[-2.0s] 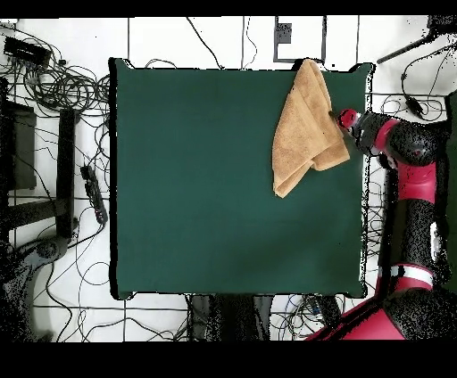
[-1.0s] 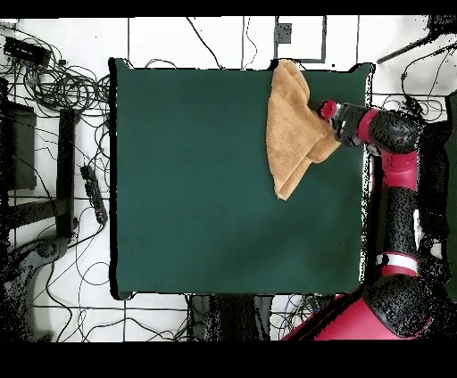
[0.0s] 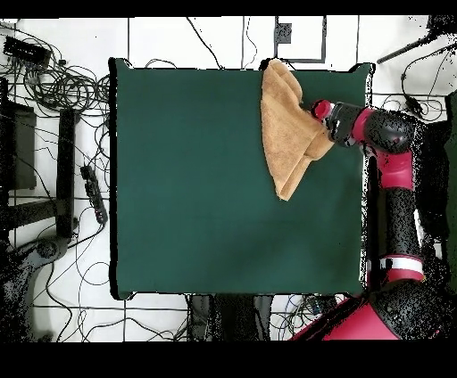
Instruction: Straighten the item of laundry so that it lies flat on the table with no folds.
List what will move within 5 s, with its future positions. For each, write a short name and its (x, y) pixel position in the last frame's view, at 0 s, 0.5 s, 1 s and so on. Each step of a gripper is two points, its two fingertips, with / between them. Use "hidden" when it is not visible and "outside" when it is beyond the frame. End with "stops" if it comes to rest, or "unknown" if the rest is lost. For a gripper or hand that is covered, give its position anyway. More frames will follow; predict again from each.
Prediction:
gripper: (302, 104)/(302, 104) (299, 101)/(299, 101) (289, 97)/(289, 97) (279, 88)/(279, 88) (288, 82)/(288, 82) (324, 71)/(324, 71) (324, 76)/(333, 81) (315, 79)/(323, 85) (309, 79)/(317, 84) (322, 60)/(331, 66) (325, 50)/(334, 57)

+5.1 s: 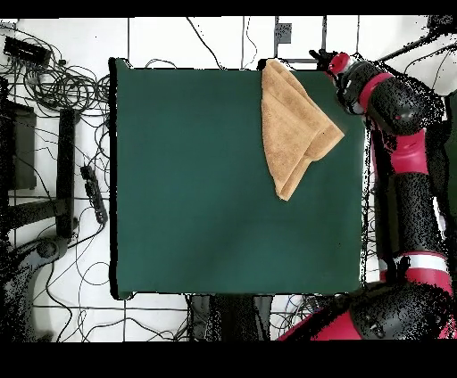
tan towel: (294, 128) (294, 128) (294, 128) (294, 128) (294, 128) (294, 128) (297, 131) (301, 136) (302, 139) stops
gripper: (322, 49)/(331, 56) (303, 47)/(312, 54) (285, 45)/(295, 52) (277, 51)/(287, 58) (269, 62)/(279, 68) (265, 73)/(274, 79) (275, 78)/(283, 85) (297, 89)/(304, 96) (310, 101)/(316, 108) (309, 100)/(316, 106) (313, 101)/(313, 101)

